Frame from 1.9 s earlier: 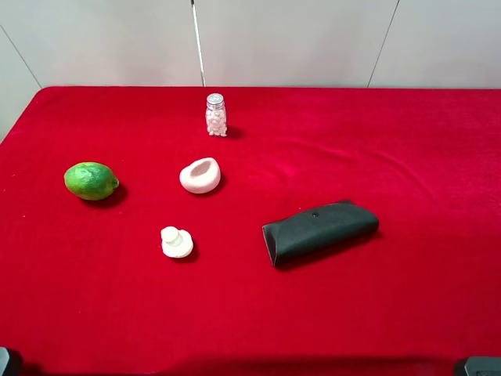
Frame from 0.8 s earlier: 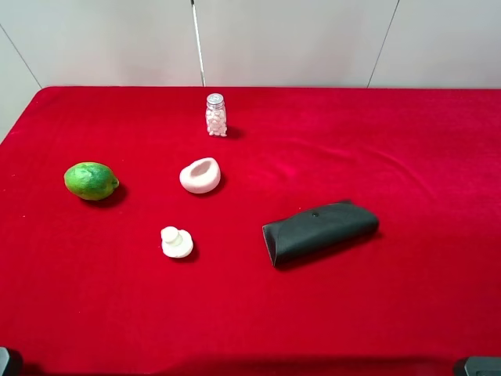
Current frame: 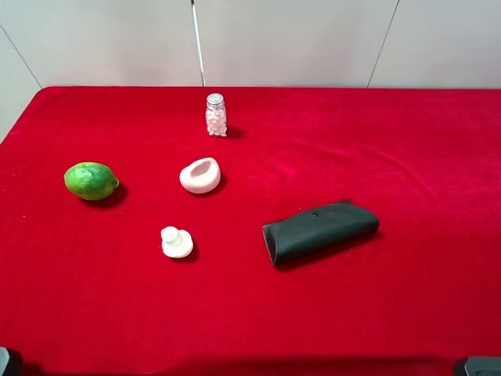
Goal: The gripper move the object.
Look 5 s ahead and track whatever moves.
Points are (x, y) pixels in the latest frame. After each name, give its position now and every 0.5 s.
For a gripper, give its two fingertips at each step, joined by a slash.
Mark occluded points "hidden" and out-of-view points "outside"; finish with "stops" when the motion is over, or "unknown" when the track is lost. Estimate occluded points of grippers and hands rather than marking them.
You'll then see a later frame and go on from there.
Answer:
black robot gripper: outside outside outside outside (445, 180)/(499, 131) (408, 188)/(467, 136) (327, 175)/(372, 114) (248, 156)/(285, 97) (192, 146)/(222, 93) (175, 155)/(203, 106) (156, 172)/(186, 125)

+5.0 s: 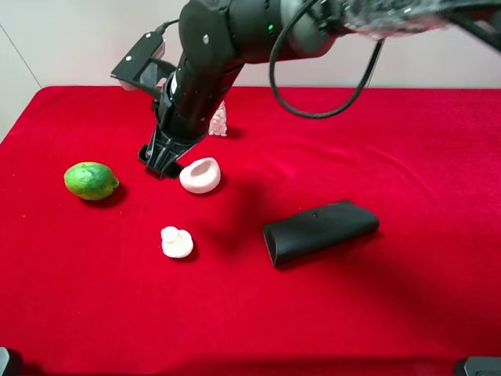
black robot gripper: (155, 173)/(185, 127) (159, 190)/(188, 146) (177, 201)/(201, 160) (179, 205)/(204, 164) (180, 206)/(205, 165) (183, 205)/(205, 170) (190, 196)/(200, 178) (193, 193)/(199, 183) (193, 194)/(199, 184) (192, 195)/(199, 185) (192, 190)/(199, 180)

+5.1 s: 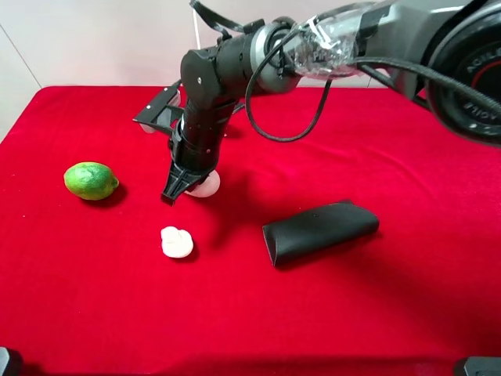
pale pink dented soft ball: (200, 180) (206, 167) (246, 143) (292, 129) (339, 115) (359, 106) (359, 110) (353, 117) (350, 124) (348, 131) (348, 133)
black robot gripper: (192, 190)/(199, 179) (199, 168)/(206, 159) (239, 144)/(247, 136) (286, 130)/(295, 122) (332, 115)/(342, 108) (352, 107)/(362, 100) (352, 111)/(362, 104) (346, 118)/(357, 111) (343, 125)/(354, 118) (341, 132)/(352, 125) (341, 134)/(352, 127)

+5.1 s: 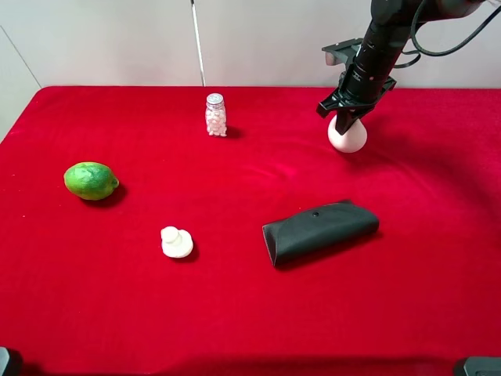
pale pink dented soft ball: (348, 133) (343, 138) (337, 145) stops
black robot gripper: (341, 134)/(352, 127) (336, 136)/(352, 127) (329, 140)/(355, 128) (323, 144)/(360, 128) (324, 142)/(364, 127) (333, 132)/(377, 116) (347, 132)/(395, 114) (386, 185)/(442, 158) (419, 226)/(482, 188) (457, 250)/(499, 208) outside

